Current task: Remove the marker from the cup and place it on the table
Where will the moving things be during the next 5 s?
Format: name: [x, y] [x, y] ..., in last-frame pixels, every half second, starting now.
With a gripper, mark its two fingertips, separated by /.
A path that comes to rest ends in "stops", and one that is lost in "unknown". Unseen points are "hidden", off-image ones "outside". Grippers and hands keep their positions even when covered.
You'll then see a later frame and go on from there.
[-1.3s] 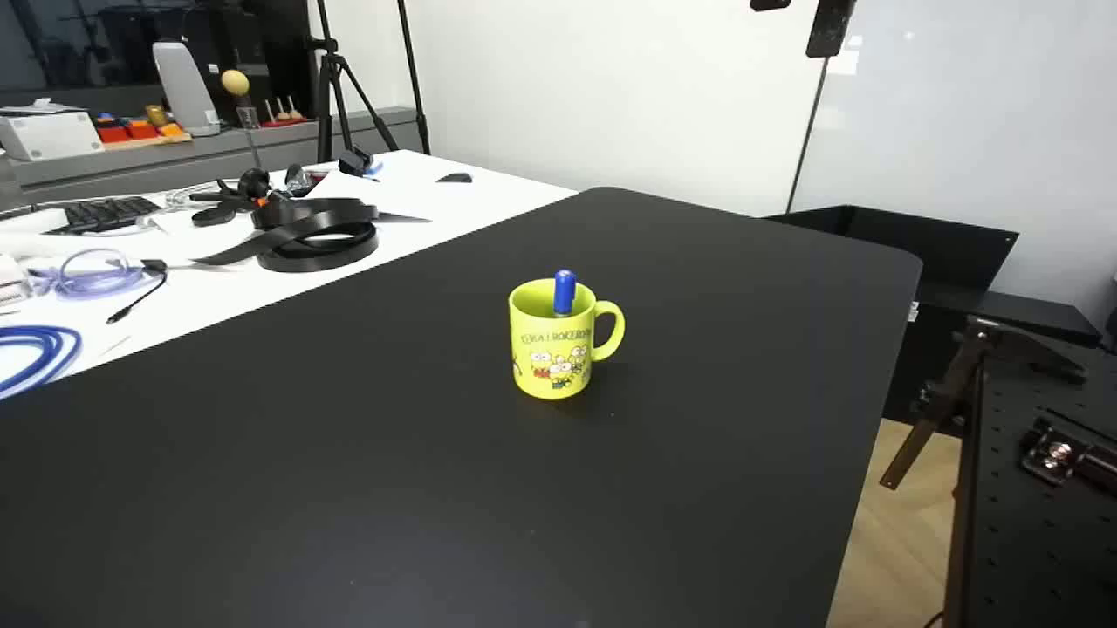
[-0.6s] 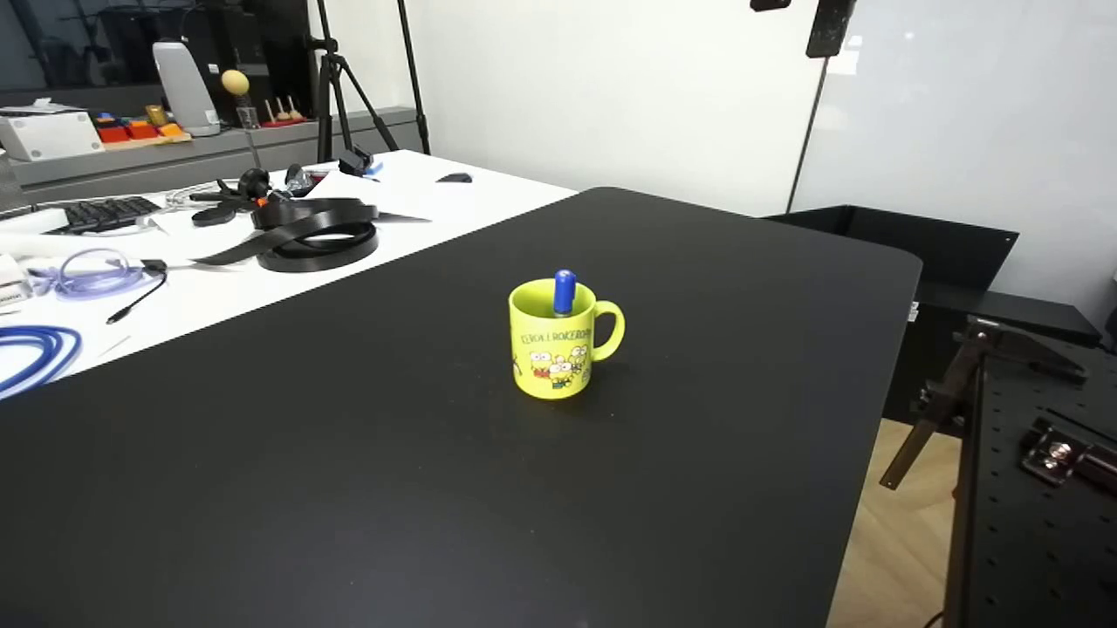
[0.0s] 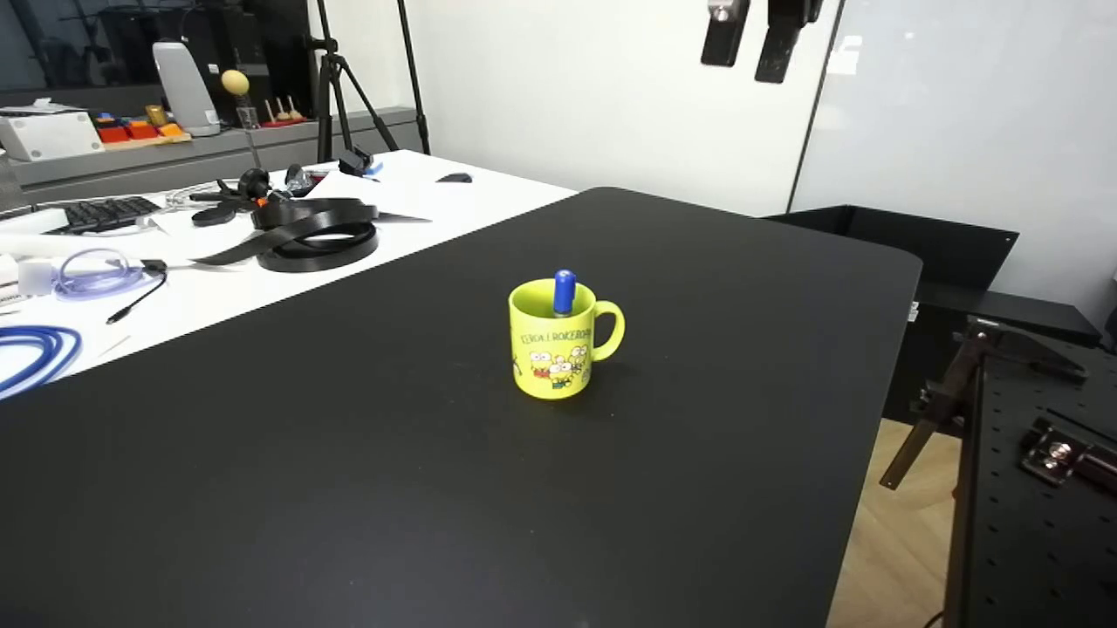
gripper: [767, 78]/[720, 63] [664, 144]/[620, 162] [635, 166]/[590, 193] [619, 192]/[582, 229] [584, 233]/[556, 280] [557, 278]/[533, 321] [545, 290]/[534, 306] [555, 270]/[553, 272] [567, 264]/[549, 289] [579, 242]/[549, 283] [583, 237]/[551, 275]

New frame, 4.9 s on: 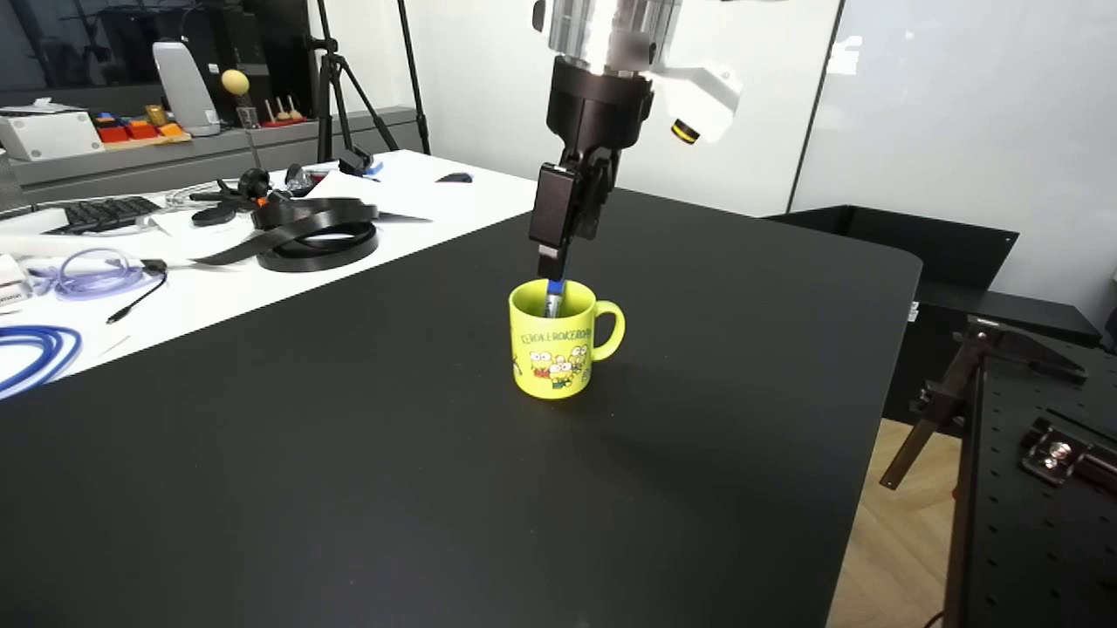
blue-capped marker: [552, 318] [552, 318] [552, 318] [555, 314] [556, 302] [548, 270] [546, 202] [584, 220] [621, 237] [610, 264] [599, 291]
gripper: [582, 236]/[551, 274] [585, 244]/[553, 281] [580, 251]/[549, 286] [563, 273]/[548, 290] [541, 268]/[534, 276] [524, 240]/[516, 248] [526, 157]/[519, 164] [576, 141]/[569, 147] [602, 198]/[595, 205] [592, 232]/[585, 238] [583, 254]/[575, 260]

